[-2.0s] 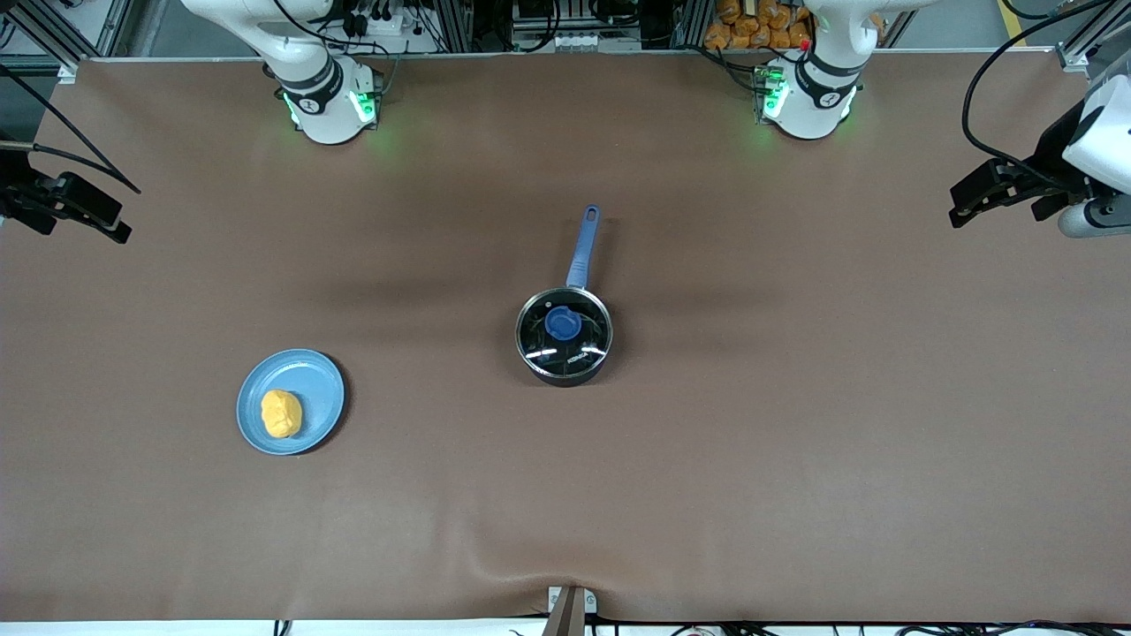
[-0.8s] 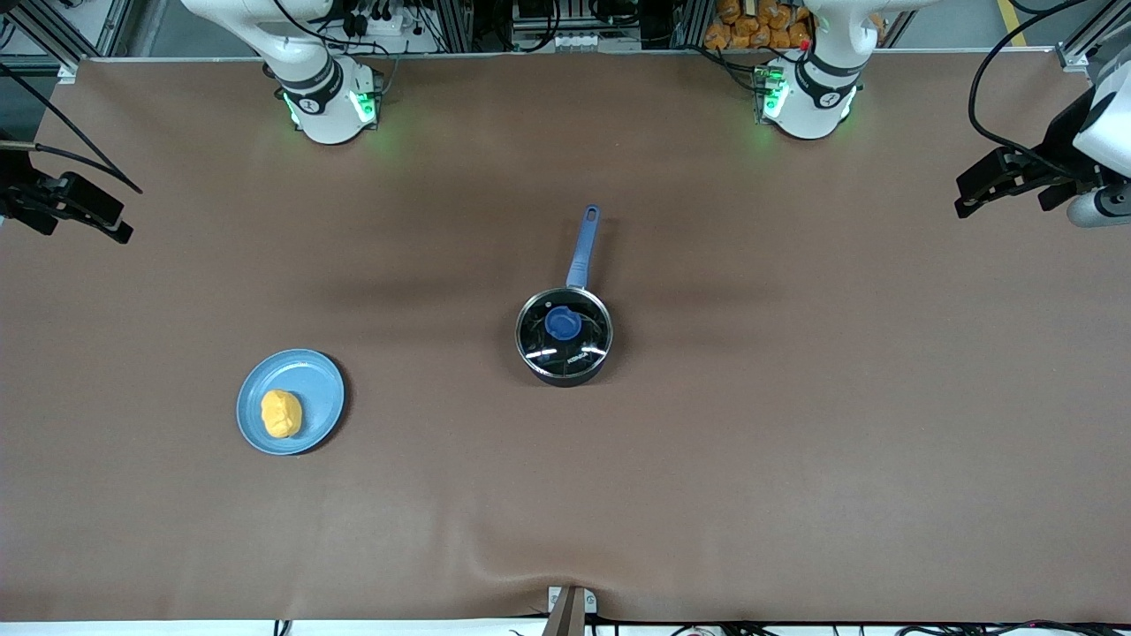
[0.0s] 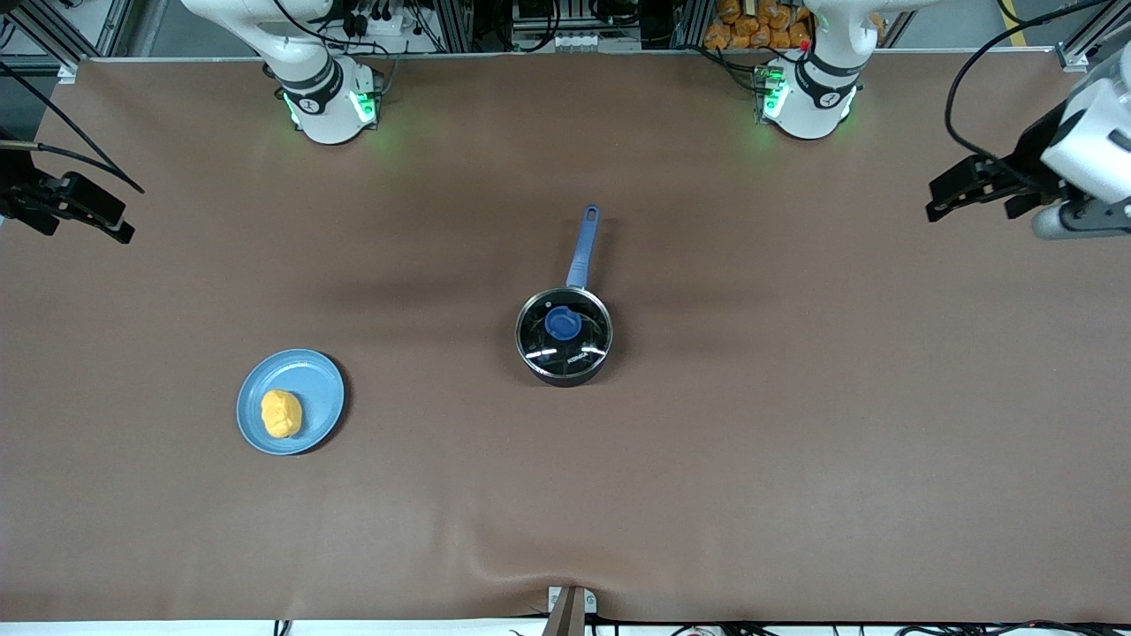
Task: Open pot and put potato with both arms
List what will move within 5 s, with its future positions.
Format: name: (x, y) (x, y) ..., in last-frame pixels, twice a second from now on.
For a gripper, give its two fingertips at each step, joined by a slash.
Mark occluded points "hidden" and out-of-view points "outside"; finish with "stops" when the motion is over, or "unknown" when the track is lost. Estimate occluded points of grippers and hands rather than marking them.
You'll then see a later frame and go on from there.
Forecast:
robot's left gripper: (932, 216)/(1004, 211) (814, 254)/(881, 248) (689, 303)/(749, 287) (619, 338)/(668, 312) (579, 347)/(620, 315) (557, 350)/(593, 315) (551, 353)/(584, 317) (546, 348)/(578, 312) (547, 347)/(577, 313) stops
robot's right gripper: (59, 230)/(128, 237) (56, 231)/(126, 238) (73, 245)/(140, 253) (94, 269)/(158, 277) (143, 315)/(203, 317) (183, 364)/(237, 364) (215, 387)/(265, 386) (233, 396)/(282, 395) (251, 402)/(298, 401) (261, 408)/(306, 406) (264, 411)/(309, 410)

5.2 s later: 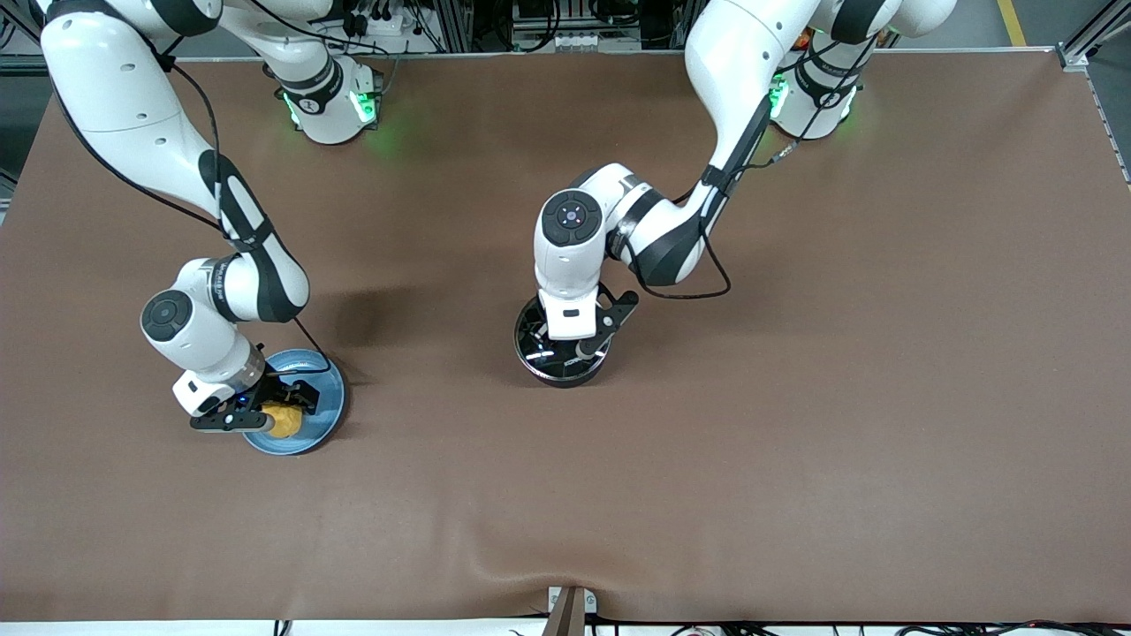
yellow potato: (281, 413) (279, 417) (264, 402) (259, 384) (376, 351) (479, 334) (533, 329) (560, 327) (567, 333) stops
glass lid with blue knob: (562, 334) (569, 336) (642, 343) (722, 349) (816, 331) (864, 325) (863, 336) (847, 350) (822, 351) stops
robot's left gripper: (552, 343)/(572, 321) (557, 345)/(578, 322) (603, 349)/(625, 323) (719, 361)/(740, 331) (822, 342)/(846, 317) (874, 327)/(899, 305) (857, 349)/(880, 331) (845, 358)/(866, 340) (819, 360)/(840, 344) stops
robot's right gripper: (265, 411)/(310, 410) (276, 415)/(301, 414) (257, 414)/(283, 413) (254, 377)/(283, 376) (386, 339)/(415, 343) (482, 324)/(510, 329) (526, 326)/(553, 326) (546, 325)/(572, 325) (552, 333)/(578, 332) stops

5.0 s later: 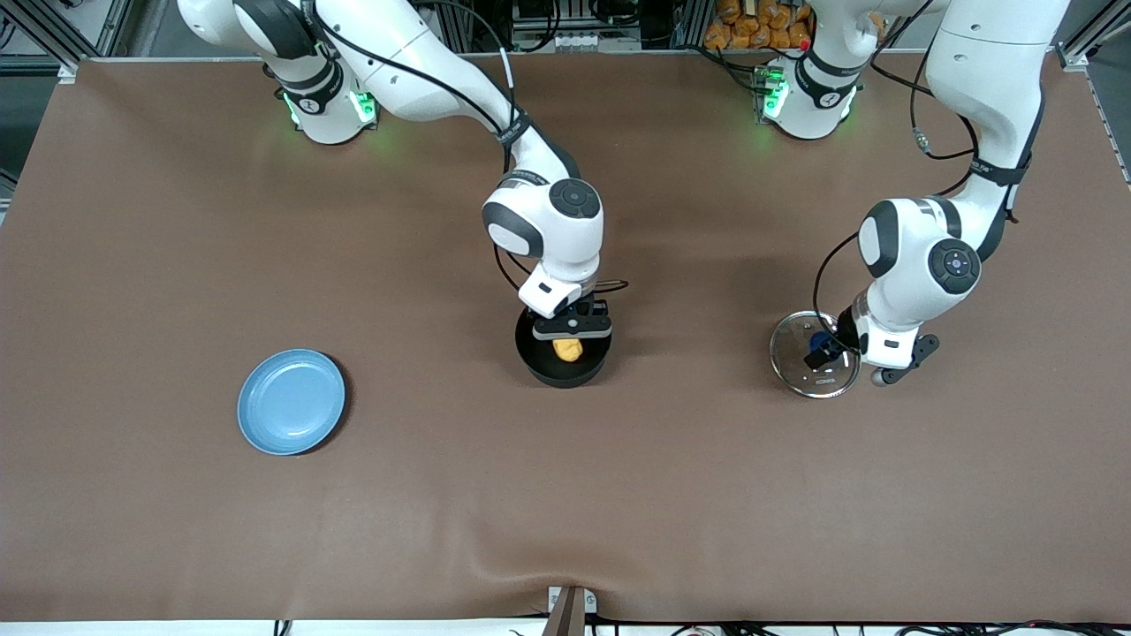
robot's left gripper: (812, 364)/(842, 340) (829, 361)/(862, 334) (882, 337)/(921, 307) (918, 316)/(966, 291) (934, 275)/(997, 257) (956, 242)/(1030, 235) (964, 216)/(1041, 211) (952, 211)/(1028, 205) stops
robot's right gripper: (550, 340)/(580, 338) (552, 344)/(583, 342) (531, 323)/(567, 324) (431, 250)/(492, 256) (223, 179)/(306, 184) (42, 194)/(128, 194) (7, 199)/(87, 202) (40, 236)/(117, 236) (44, 228)/(121, 227) (60, 209)/(134, 209) (56, 209)/(130, 210)

